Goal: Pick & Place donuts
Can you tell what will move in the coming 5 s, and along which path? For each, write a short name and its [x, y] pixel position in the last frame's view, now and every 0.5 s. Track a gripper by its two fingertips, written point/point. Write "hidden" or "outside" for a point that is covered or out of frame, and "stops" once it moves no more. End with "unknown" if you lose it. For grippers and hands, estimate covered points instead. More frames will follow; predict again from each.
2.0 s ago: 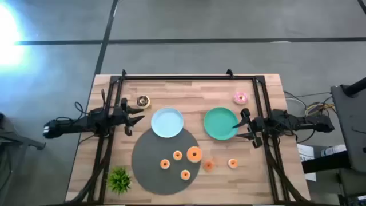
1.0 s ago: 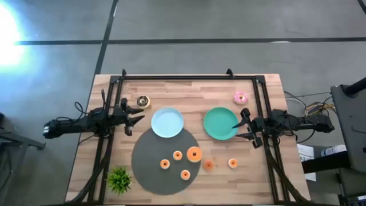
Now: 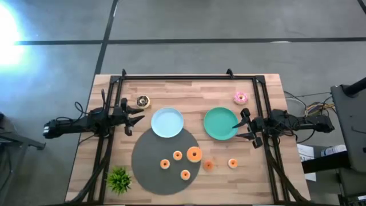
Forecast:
small blue-iced donut: [233, 164] [233, 164] [233, 164] [233, 164] [233, 164] [233, 164] hidden hidden hidden hidden [224, 146]
robot's right gripper: [235, 136]/[233, 129] [235, 136]/[233, 129] [235, 136]/[233, 129] [237, 131]/[233, 129] [235, 116]/[232, 116] [230, 135]/[231, 134] [237, 159]/[237, 153] [235, 172]/[234, 165] [234, 173]/[233, 166] [232, 168]/[232, 165] [221, 149]/[222, 149]

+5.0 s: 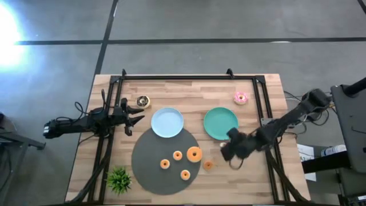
small blue-iced donut: [224, 146] [210, 130] [199, 124] [185, 123] [170, 122] [169, 120] [172, 115] [175, 108] [175, 110] stops
robot's left gripper: [144, 112]/[145, 116] [144, 109]/[145, 114] [141, 104]/[141, 104] [144, 107]/[142, 106] [158, 109]/[158, 110] [165, 107]/[163, 109] [171, 109]/[168, 111] [170, 109]/[167, 111] [175, 108]/[172, 110] [174, 107]/[171, 109] [176, 109]/[174, 110]
robot's right gripper: [221, 149]/[222, 149] [208, 129]/[208, 129] [198, 124]/[198, 124] [182, 122]/[182, 122] [170, 122]/[170, 122] [171, 118]/[171, 118] [173, 114]/[173, 114] [176, 109]/[176, 109] stops

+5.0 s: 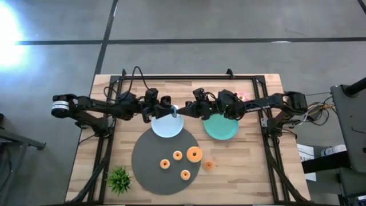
small blue-iced donut: [174, 112] [180, 116] hidden hidden hidden hidden [168, 129] stops
small red-iced donut: [209, 165] [209, 165] [209, 165] [209, 165] [209, 165] [209, 165] [209, 165] hidden [209, 165] [205, 157] [199, 142]
robot's left gripper: [176, 109]/[174, 110] [181, 114]/[181, 114] [182, 118]/[182, 118] [172, 127]/[172, 127] [171, 128]/[172, 129] [166, 126]/[169, 128] [166, 133]/[167, 137] [155, 145]/[155, 149] stops
robot's right gripper: [176, 111]/[176, 111] [190, 113]/[191, 111] [209, 110]/[213, 107] [210, 112]/[215, 109] [210, 112]/[214, 109] [210, 112]/[215, 109] [209, 132]/[211, 125] [211, 164]/[209, 156] [213, 176]/[212, 169] [212, 175]/[211, 168] [210, 172]/[209, 168]

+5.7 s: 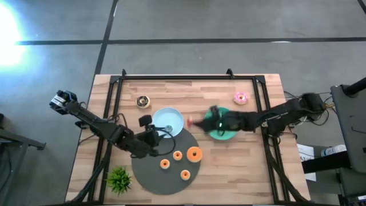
small red-iced donut: [190, 122] [183, 113] [180, 108] [179, 108] [178, 109] [176, 110] [168, 112] hidden hidden hidden hidden
robot's left gripper: [165, 129]/[166, 133] [173, 111]/[175, 115] [176, 109]/[178, 113] [177, 107]/[179, 110] [177, 107]/[178, 108] [175, 109]/[175, 109] [160, 123]/[160, 123] [157, 124]/[157, 124] [156, 126]/[156, 129] [153, 129]/[153, 134] [150, 134]/[150, 140]
robot's right gripper: [191, 123]/[191, 123] [184, 110]/[184, 110] [181, 108]/[181, 108] [180, 109]/[180, 109] [180, 111]/[180, 111] [179, 111]/[179, 113] [191, 114]/[194, 116] [202, 106]/[205, 108] [202, 107]/[206, 108] [202, 111]/[205, 111] [201, 152]/[201, 147]

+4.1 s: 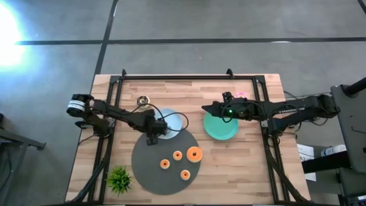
small white-iced donut: [185, 175] [185, 175] [185, 175] [185, 175] [185, 175] hidden hidden [168, 141] [166, 128] [163, 123] [162, 123]
robot's left gripper: [155, 126]/[156, 130] [152, 129]/[152, 134] [149, 135]/[149, 142] [149, 136]/[150, 142] [149, 135]/[150, 141] [149, 135]/[150, 141] [151, 134]/[152, 140] [153, 126]/[156, 133] [158, 126]/[161, 132] [159, 121]/[162, 126] [160, 122]/[163, 127]
robot's right gripper: [202, 107]/[206, 108] [202, 115]/[206, 114] [200, 160]/[201, 154] [194, 180]/[192, 172] [187, 182]/[186, 176] [186, 178]/[185, 176] [176, 165]/[176, 165] [171, 138]/[171, 138] [170, 126]/[170, 126] [165, 122]/[165, 122] [165, 121]/[165, 121]

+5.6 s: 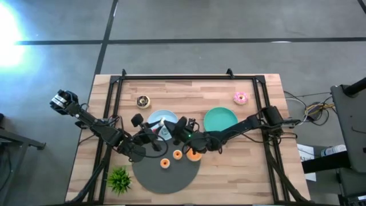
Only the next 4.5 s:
small white-iced donut: [162, 122] hidden hidden hidden hidden hidden [153, 125] stops
robot's left gripper: [162, 121]/[163, 123] [154, 123]/[154, 123] [152, 124]/[152, 124] [154, 123]/[154, 123] [152, 125]/[151, 129] [151, 133]/[150, 138] [147, 137]/[147, 142] [147, 135]/[147, 140] stops
robot's right gripper: [164, 122]/[164, 122] [170, 129]/[173, 130] [185, 119]/[189, 119] [185, 122]/[189, 122] [185, 125]/[189, 124] [184, 161]/[186, 156] [180, 164]/[180, 158] [175, 160]/[176, 154] [178, 161]/[178, 156] [173, 154]/[173, 154]

